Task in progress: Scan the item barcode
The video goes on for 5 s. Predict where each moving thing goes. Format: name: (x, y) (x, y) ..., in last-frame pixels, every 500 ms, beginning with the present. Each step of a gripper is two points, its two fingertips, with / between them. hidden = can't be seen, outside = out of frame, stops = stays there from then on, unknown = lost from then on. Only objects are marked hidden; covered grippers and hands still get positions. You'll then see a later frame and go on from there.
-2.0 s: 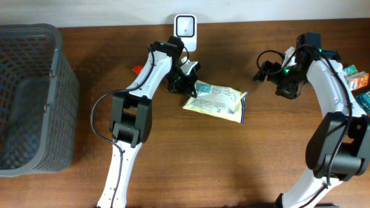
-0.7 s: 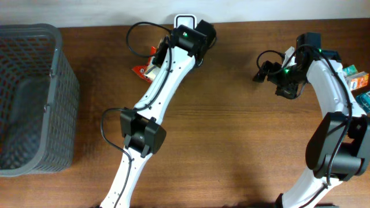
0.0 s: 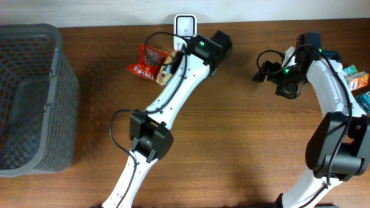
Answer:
yellow snack bag: (171, 66) (181, 81) (194, 93) (206, 98) (204, 93) (199, 81) (194, 68) (193, 56) (199, 44) (203, 35) (195, 38)
robot's left gripper: (171, 69)/(173, 70) (206, 88)/(208, 89) (183, 82)/(183, 82) (196, 85)/(205, 88) (130, 64)/(158, 60) (119, 68)/(146, 60) stops
robot's right gripper: (254, 79)/(275, 91) (254, 79)/(275, 91) (254, 79)/(275, 91) (254, 79)/(275, 91) (247, 69)/(265, 82) (195, 100)/(217, 93) (203, 90)/(205, 89) (195, 32)/(195, 32) (188, 39)/(188, 39) (196, 37)/(196, 37) (201, 37)/(201, 37)

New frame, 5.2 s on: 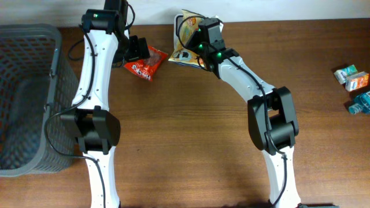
yellow snack bag: (192, 39) (190, 21) (190, 36) (194, 28) (204, 28) (317, 57) (342, 75) (340, 87) (339, 97) stops
red snack packet: (146, 63) (146, 63) (146, 63) (146, 63) (146, 63) (146, 63) (146, 63) (146, 63) (146, 63) (148, 63) (167, 74)
robot's left gripper: (119, 66)/(146, 58) (119, 66)/(146, 58) (119, 66)/(146, 58) (119, 66)/(146, 58) (119, 66)/(146, 58) (119, 66)/(146, 58) (119, 66)/(146, 58) (119, 66)/(146, 58) (121, 65)/(148, 57) (125, 55)/(150, 55) (148, 72)/(153, 73)
robot's right gripper: (194, 39)/(194, 39) (194, 19)/(194, 19) (193, 35)/(193, 35) (197, 28)/(197, 28) (195, 29)/(196, 29) (325, 51)/(325, 51) (364, 69)/outside (360, 62)/outside (357, 64)/outside stops

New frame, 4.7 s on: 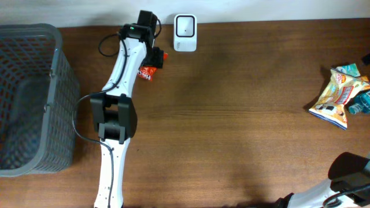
red snack packet: (149, 64) (179, 81) (197, 90) (200, 90) (181, 82) (157, 71) (132, 61) (160, 81) (169, 89) stops
robot's left gripper: (135, 63)/(157, 65) (167, 85)/(167, 85) (194, 80)/(220, 87) (155, 95)/(184, 95) (180, 102)/(201, 98) (187, 102)/(190, 102) (126, 67)/(129, 68) (149, 87)/(155, 91) (176, 90)/(191, 95) (141, 99)/(169, 98) (153, 92)/(165, 88)

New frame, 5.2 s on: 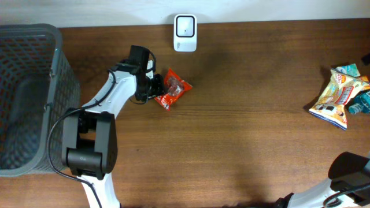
red snack packet: (172, 90) (150, 79) (145, 77) (177, 97) (192, 108) (207, 118) (204, 105) (197, 90) (191, 86) (187, 83) (185, 83)
robot's left gripper: (156, 96)/(167, 92) (142, 75)/(142, 75) (125, 69)/(125, 69) (210, 108)/(222, 114) (173, 98)/(173, 98) (203, 97)/(203, 97) (221, 120)/(221, 120) (196, 74)/(196, 74) (184, 64)/(184, 64) (144, 69)/(170, 65) (165, 87)/(183, 85)

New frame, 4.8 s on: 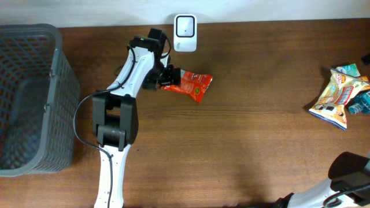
red snack packet: (187, 83) (182, 83) (147, 72) (141, 62) (135, 51) (152, 55) (184, 69) (146, 55) (165, 75) (180, 84) (190, 85)
robot's left gripper: (158, 89)/(180, 86) (164, 84)/(168, 84) (120, 53)/(140, 54) (128, 80)/(147, 74) (141, 73)/(144, 72) (116, 54)/(120, 55) (177, 68)/(180, 70) (154, 57)/(157, 59) (155, 75)/(159, 79) (187, 61)/(190, 62) (190, 85)/(190, 85)

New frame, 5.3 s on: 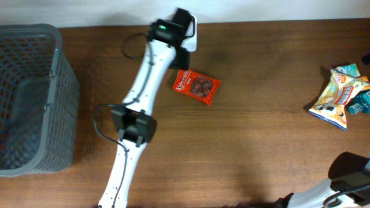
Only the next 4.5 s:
red snack packet: (197, 85) (197, 85) (197, 85) (197, 86) (186, 55) (176, 24) (222, 29) (306, 59) (357, 80) (357, 86)
robot's left gripper: (163, 66)/(184, 68) (116, 68)/(142, 61) stops
robot's right gripper: (356, 64)/outside (327, 40)/(348, 60) (197, 94)/(206, 75) (192, 94)/(201, 74) (190, 84)/(199, 75) (176, 25)/(184, 21) (177, 22)/(185, 19) (298, 15)/(306, 16) (367, 84)/outside outside

